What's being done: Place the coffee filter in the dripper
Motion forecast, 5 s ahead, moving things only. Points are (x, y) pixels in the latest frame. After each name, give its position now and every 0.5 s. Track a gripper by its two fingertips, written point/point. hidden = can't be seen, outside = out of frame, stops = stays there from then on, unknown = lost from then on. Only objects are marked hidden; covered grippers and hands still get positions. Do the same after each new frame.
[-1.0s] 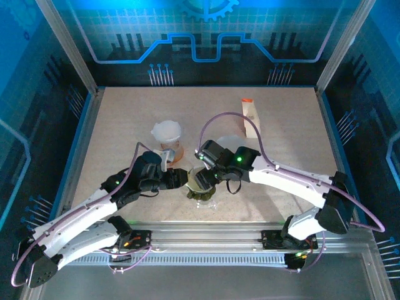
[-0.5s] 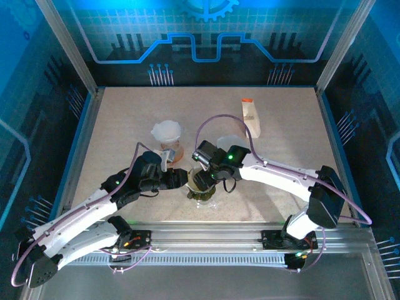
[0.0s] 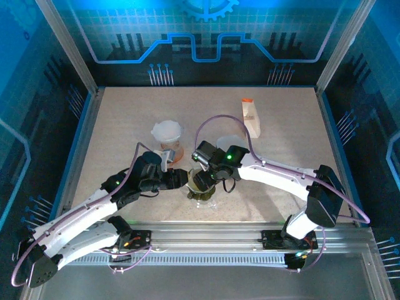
robot's left gripper: (182, 177)/(189, 177) (182, 177)/(189, 177) (181, 177)/(190, 176) (174, 176)/(190, 174) (155, 159)/(175, 156) (127, 145)/(149, 138) (110, 153)/(132, 145) (116, 145)/(137, 139) (124, 144)/(144, 141) stops
robot's right gripper: (201, 183)/(214, 173) (208, 172)/(223, 162) (219, 172)/(235, 162) (225, 170)/(241, 161) (237, 163)/(262, 154) (248, 158)/(275, 152) (253, 159)/(279, 154) (254, 160)/(280, 155) (260, 151)/(287, 150) (271, 144)/(294, 145) (263, 141)/(285, 141)

